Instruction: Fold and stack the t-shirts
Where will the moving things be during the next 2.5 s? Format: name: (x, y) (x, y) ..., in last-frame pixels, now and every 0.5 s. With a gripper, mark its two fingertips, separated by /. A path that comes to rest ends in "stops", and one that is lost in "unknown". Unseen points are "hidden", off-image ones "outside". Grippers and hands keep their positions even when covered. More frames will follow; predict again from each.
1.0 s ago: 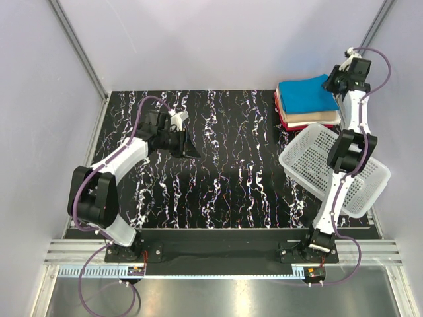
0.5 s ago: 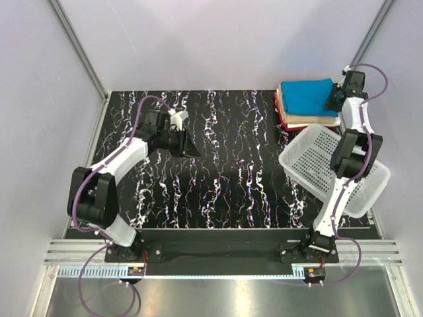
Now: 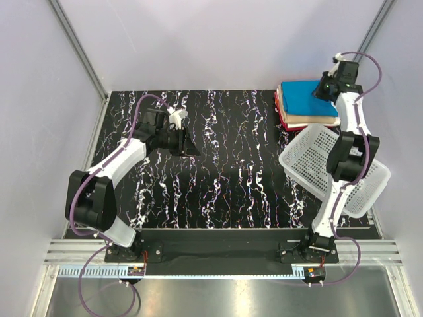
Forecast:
robot's left gripper: (196, 154)/(200, 154) (196, 154)/(200, 154) (196, 153)/(200, 153) (193, 141)/(198, 141) (175, 124)/(191, 130) (176, 131)/(191, 135)
robot's right gripper: (312, 95)/(313, 95) (293, 106)/(294, 107) (288, 111)/(290, 111) (288, 96)/(304, 104) (283, 121)/(298, 130) (287, 120)/(303, 129)

